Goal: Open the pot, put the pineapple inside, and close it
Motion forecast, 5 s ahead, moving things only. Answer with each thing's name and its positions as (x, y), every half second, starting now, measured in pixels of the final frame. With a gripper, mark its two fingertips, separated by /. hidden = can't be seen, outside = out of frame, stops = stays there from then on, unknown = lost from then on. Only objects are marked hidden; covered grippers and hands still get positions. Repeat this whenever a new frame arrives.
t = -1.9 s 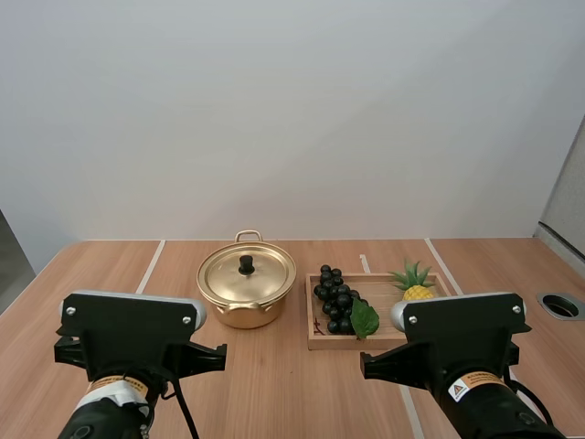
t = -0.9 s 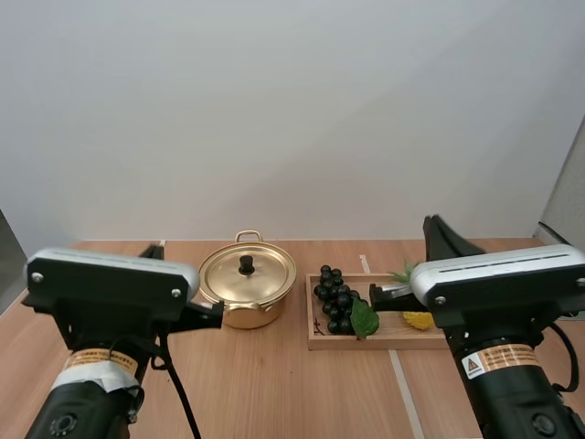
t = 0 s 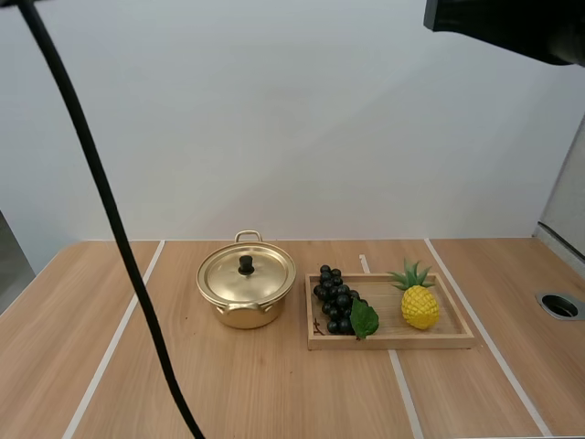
gold pot lid with black knob: (247, 273) (247, 273) (247, 273) (247, 273) (247, 273) (247, 273) (247, 273) (247, 273) (247, 272) (250, 272) (250, 249)
robot's left gripper: outside outside (203, 56)/(203, 56) (222, 124)/(222, 124) (220, 174)/(236, 180) (220, 175)/(253, 185) (226, 224)/(257, 233) (233, 255)/(263, 262) (235, 266)/(263, 272) (244, 269)/(257, 271) (247, 258)/(259, 261)
robot's right gripper: outside (477, 71)/(477, 71) (452, 140)/(452, 140) (457, 164)/(457, 164) (466, 203)/(466, 202) (448, 216)/(484, 202) (438, 257)/(484, 239) (432, 270)/(477, 253) (430, 268)/(475, 251) (427, 267)/(472, 251) (422, 265)/(467, 251)

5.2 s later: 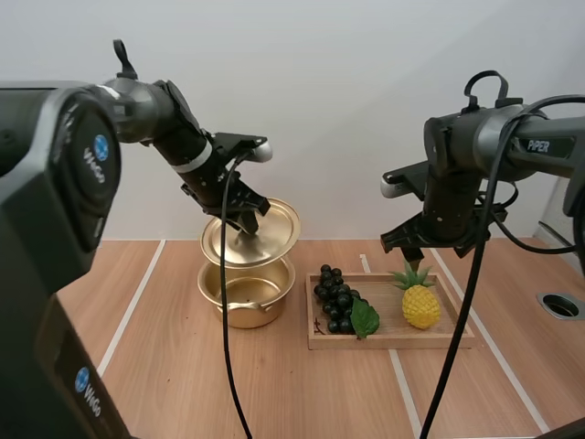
gold pot lid with black knob: (250, 233) (244, 172) (240, 144) (239, 141) (234, 118) (221, 55) (211, 5) hidden hidden hidden hidden
yellow toy pineapple: (418, 298) (418, 298) (418, 298) (418, 298) (418, 298) (420, 297) (414, 283) (379, 218) (344, 153) (313, 137) (288, 194)
robot's left gripper: (244, 229)/(256, 233) (236, 165)/(249, 172) (229, 133)/(244, 143) (227, 133)/(242, 143) (227, 133)/(242, 143) (212, 56)/(229, 68) outside outside outside outside outside
robot's right gripper: (413, 264)/(458, 252) (410, 264)/(456, 256) (406, 284)/(450, 278) (402, 303)/(444, 297) (400, 316)/(441, 308) (399, 316)/(439, 308) (402, 315)/(437, 307) (410, 203)/(447, 195) (364, 101)/(403, 99) (269, 160)/(303, 155) (240, 225)/(270, 216)

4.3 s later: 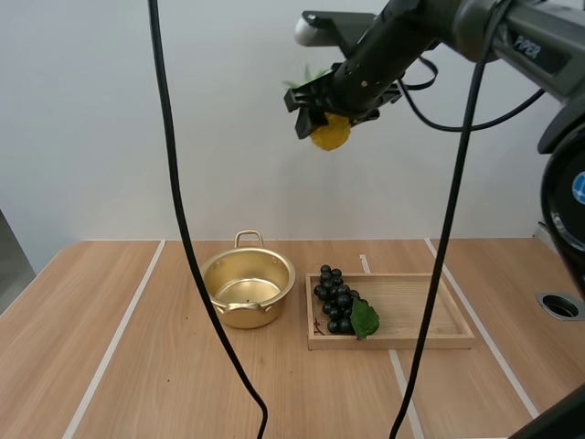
yellow toy pineapple: (323, 114) (298, 171) (273, 228) (256, 269) (252, 281) (251, 284) stops
robot's right gripper: (297, 132)/(333, 129) (241, 205)/(272, 196) (240, 249)/(269, 240) (237, 288)/(264, 275) (236, 298)/(263, 286) (236, 293)/(262, 281) (239, 308)/(264, 294) (238, 309)/(267, 293) (241, 276)/(269, 258) (238, 218)/(268, 200) (313, 122)/(353, 98)

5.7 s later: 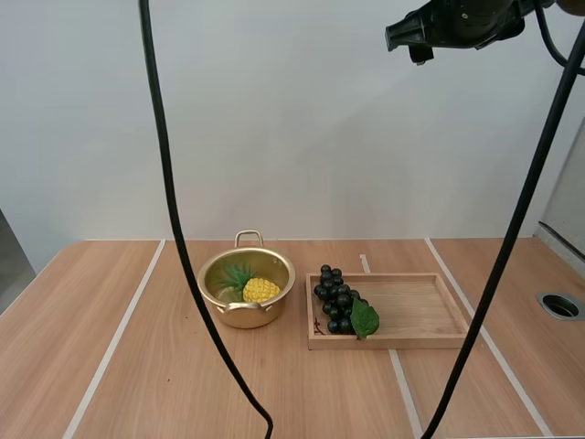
gold pot lid with black knob: hidden (211, 20) (228, 74) (237, 175) (240, 230) (243, 247) (244, 256) (244, 263) (245, 272) stops
robot's left gripper: outside outside (218, 78)/(235, 85) (229, 171)/(243, 177) (232, 229)/(245, 234) (238, 247)/(250, 253) (238, 248)/(250, 253) (238, 256)/(251, 261) (239, 265)/(251, 269) (230, 263)/(259, 275) (227, 249)/(257, 264)
robot's right gripper: (420, 52)/(478, 37) (472, 93)/(472, 93) (455, 144)/(455, 144) (449, 164)/(449, 164) (449, 163)/(449, 163) (449, 163)/(449, 163) (441, 174)/(441, 174) (435, 184)/(435, 184) stops

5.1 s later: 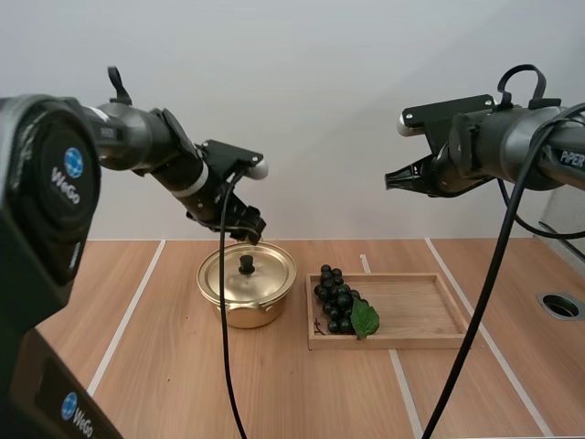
robot's left gripper: (227, 230)/(259, 244) (230, 150)/(231, 150) (183, 57)/(183, 57) (156, 83)/(156, 83) (158, 149)/(159, 149) (176, 190)/(176, 190) (189, 281)/(189, 281) (190, 310)/(190, 310) (176, 315)/(176, 315) (167, 314)/(167, 314) (167, 314)/(167, 314)
robot's right gripper: (435, 182)/(435, 182) (435, 169)/(435, 168) (472, 53)/(472, 53) (504, 32)/(504, 32) (463, 105)/(464, 105) (453, 201)/(454, 201) (438, 270)/(438, 270) (435, 299)/(436, 299) (437, 327)/(437, 327) (432, 333)/(432, 333) (432, 333)/(432, 333)

